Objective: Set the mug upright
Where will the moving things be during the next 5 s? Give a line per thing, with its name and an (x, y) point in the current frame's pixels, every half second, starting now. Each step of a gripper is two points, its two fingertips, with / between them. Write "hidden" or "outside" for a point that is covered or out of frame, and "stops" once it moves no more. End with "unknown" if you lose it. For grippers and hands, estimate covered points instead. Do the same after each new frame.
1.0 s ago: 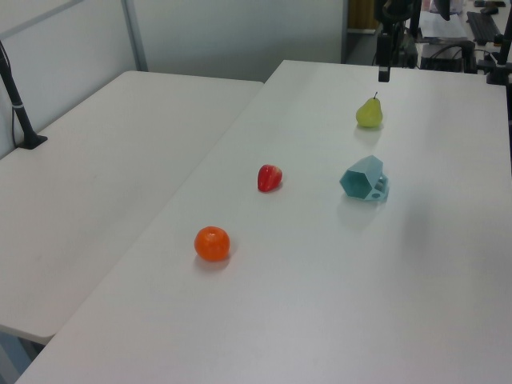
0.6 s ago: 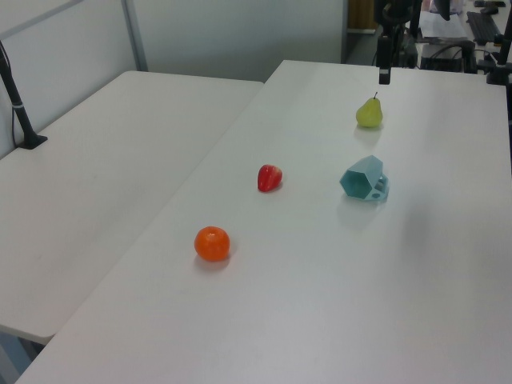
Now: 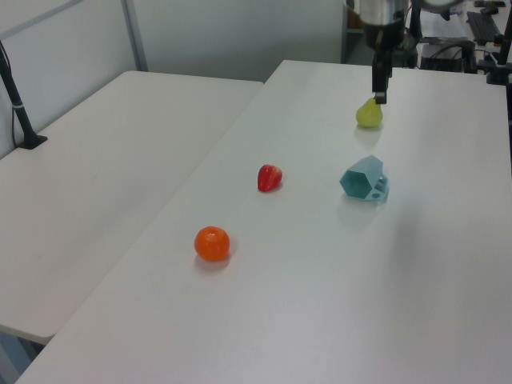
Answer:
light blue hexagonal mug: (365, 179) (365, 179) (365, 179) (365, 179) (365, 178) (362, 163) (351, 161) (339, 173) (336, 187) stops
robot gripper: (381, 103)/(379, 92) (366, 153)/(358, 149) (363, 185)/(352, 177) (360, 181)/(352, 175) (361, 180)/(356, 175) (358, 166)/(354, 162) (348, 159)/(346, 155) (336, 165)/(334, 160) (332, 174)/(330, 168) (344, 162)/(342, 153) (371, 95)/(370, 80)

